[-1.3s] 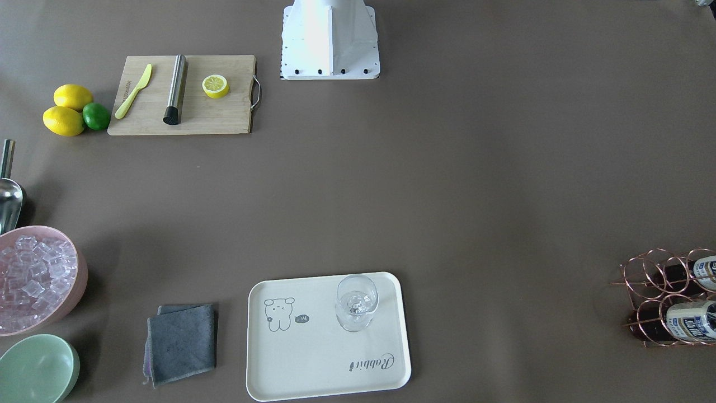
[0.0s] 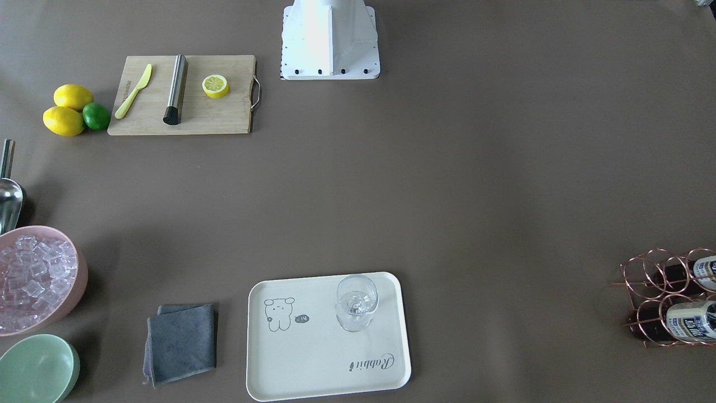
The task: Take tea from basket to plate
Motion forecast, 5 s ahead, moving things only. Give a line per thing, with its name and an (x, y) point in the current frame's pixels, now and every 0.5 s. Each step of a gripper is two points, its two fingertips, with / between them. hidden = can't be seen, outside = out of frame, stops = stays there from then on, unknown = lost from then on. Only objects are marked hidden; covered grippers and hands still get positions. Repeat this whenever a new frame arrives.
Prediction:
copper wire bottle basket: (680, 298) (679, 289) (667, 255) (648, 208) (583, 173) (501, 156) (442, 148) (389, 138) (358, 134) (353, 145) (351, 149)
tea bottle with white cap: (679, 321) (679, 313) (657, 280) (625, 235) (555, 196) (472, 174) (407, 165) (351, 157) (320, 154) (313, 161) (311, 164)
tea bottle with white cap: (696, 275) (698, 268) (680, 232) (654, 182) (588, 143) (507, 126) (444, 121) (390, 115) (360, 110) (352, 120) (350, 124)
tea bottle with white cap: hidden hidden hidden (697, 203) (641, 188) (557, 169) (493, 159) (436, 151) (403, 150) (395, 155) (392, 157)
robot's left gripper: outside outside outside outside (664, 111)/(672, 121) (536, 54)/(539, 63) (458, 47)/(460, 56) (398, 66)/(400, 77) (372, 79)/(373, 90) (359, 98)/(359, 108) (358, 100)/(359, 110)
robot's right gripper: outside outside outside outside (29, 149)/outside (150, 135)/(121, 182) (174, 156)/(149, 208) (201, 189)/(179, 239) (231, 173)/(213, 220) (238, 176)/(220, 219) (256, 161)/(241, 202)

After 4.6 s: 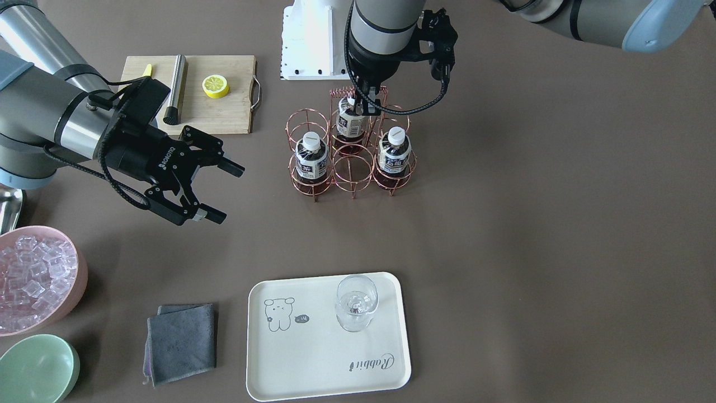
tea bottle with white cap: (311, 162) (311, 164) (310, 166) (310, 167) (310, 167) (310, 167) (309, 167) (305, 168) (292, 184) (272, 211) (253, 237)
robot's left gripper: (359, 100)/(360, 111) (357, 98)/(358, 109) (351, 90)/(351, 101) stops
robot's right gripper: (241, 175)/(224, 218) (267, 147)/(254, 189) (297, 112)/(288, 156) (303, 108)/(296, 150) (309, 114)/(303, 153) (315, 122)/(309, 155) (319, 132)/(316, 152) (314, 137)/(312, 152) (303, 134)/(299, 151) (299, 125)/(293, 144) (261, 172)/(251, 194)

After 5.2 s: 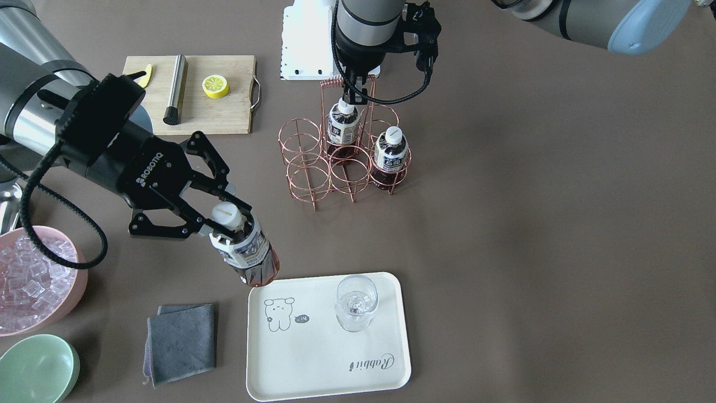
copper wire bottle basket: (345, 151) (344, 153) (343, 155) (401, 169) (496, 190) (568, 218) (608, 249) (639, 278) (669, 304) (665, 299) (662, 294)
tea bottle with white cap: (246, 246) (251, 283) (256, 320) (265, 329) (277, 319) stops
tea bottle with white cap: (342, 129) (344, 131) (346, 133) (406, 146) (502, 165) (575, 193) (619, 227) (654, 254) (688, 280) (681, 275) (676, 271)
tea bottle with white cap: (388, 158) (389, 164) (390, 171) (453, 187) (555, 208) (629, 241) (664, 279) (688, 307) (710, 333) (707, 327) (704, 322)
robot's left gripper: (349, 89)/(349, 99) (349, 89)/(350, 100) (358, 86)/(359, 96) (415, 86)/(417, 97) (544, 111)/(547, 123) (655, 154)/(658, 167) outside outside outside outside outside
robot's right gripper: (247, 213)/(234, 235) (228, 310)/(211, 331) (259, 320)/(243, 338) (275, 312)/(260, 329) (285, 303)/(271, 319) (290, 298)/(276, 315) (295, 284)/(263, 321) (291, 276)/(253, 321) (251, 279)/(210, 328) (207, 268)/(167, 317) (150, 255)/(111, 297)

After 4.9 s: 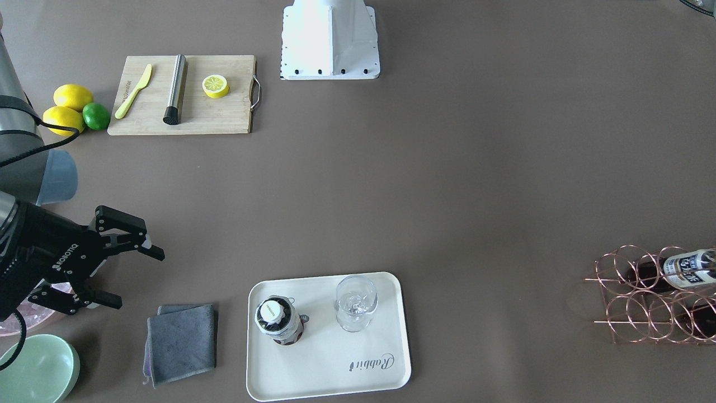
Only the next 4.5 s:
robot's left gripper: outside outside outside outside outside/(697, 123) outside/(684, 135) (699, 135)/(661, 139) (694, 131)/(655, 134) (698, 124)/(659, 127) (699, 124)/(660, 126)
robot's right gripper: (161, 257)/(122, 301) (68, 247)/(27, 283) outside outside outside outside outside outside outside outside

